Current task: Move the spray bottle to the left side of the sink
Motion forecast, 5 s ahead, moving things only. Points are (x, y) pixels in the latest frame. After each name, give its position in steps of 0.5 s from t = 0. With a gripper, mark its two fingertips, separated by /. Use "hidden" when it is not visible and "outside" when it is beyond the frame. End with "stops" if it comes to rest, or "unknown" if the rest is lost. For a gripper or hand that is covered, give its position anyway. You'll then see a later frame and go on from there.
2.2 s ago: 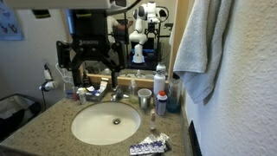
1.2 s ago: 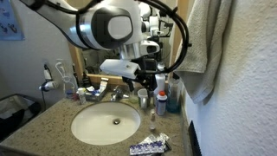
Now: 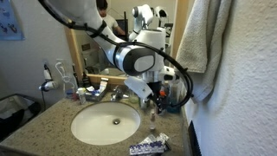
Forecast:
small clear spray bottle: (153, 120) (153, 120) (153, 120) (152, 116) (152, 113) (148, 109) (129, 103) (110, 102) (95, 103) (83, 101) (76, 99)
gripper: (160, 112)/(147, 103) (159, 117)/(148, 107) (158, 120)/(151, 112) (156, 118)/(153, 115) (157, 116)/(154, 113) (151, 102)/(148, 100) (130, 93)/(127, 92) (111, 96)/(108, 96) (96, 98)/(93, 98) (85, 95)/(81, 96) (75, 94)/(71, 94)

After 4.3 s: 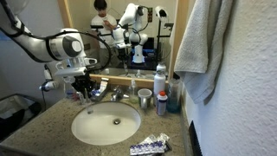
small clear spray bottle: (88, 103) (78, 99) (73, 98) (70, 98) (71, 96) (73, 95) (75, 95) stops
gripper: (90, 97)/(86, 98) (79, 95)/(75, 95) (72, 94)/(68, 94) (72, 93)/(68, 93) (73, 91)/(69, 91) (75, 90)/(71, 90) (77, 91)/(74, 92) (80, 91)/(69, 93) (81, 90)/(68, 93) (82, 87)/(69, 90) (83, 84)/(70, 87)

